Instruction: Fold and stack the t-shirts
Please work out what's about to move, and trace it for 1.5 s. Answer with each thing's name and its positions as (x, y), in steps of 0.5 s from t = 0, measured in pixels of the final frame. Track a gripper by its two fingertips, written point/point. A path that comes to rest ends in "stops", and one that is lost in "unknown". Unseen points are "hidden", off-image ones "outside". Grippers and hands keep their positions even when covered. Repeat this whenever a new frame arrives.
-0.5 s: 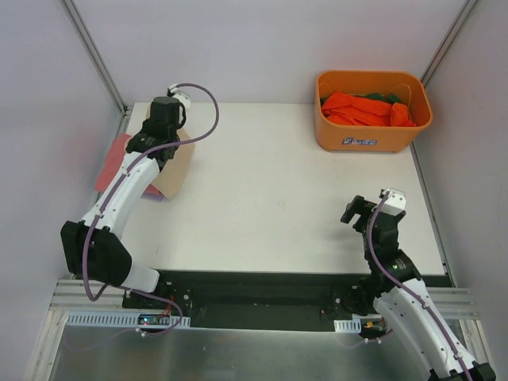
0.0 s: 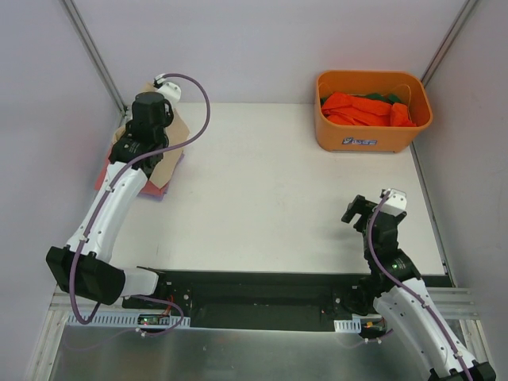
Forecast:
folded tan t-shirt: (153, 139) (153, 149) (148, 160) (143, 160)
robot's left gripper: (138, 119)/(140, 119) (133, 125)/(135, 126) (128, 136)/(130, 137) (112, 139)/(139, 146)

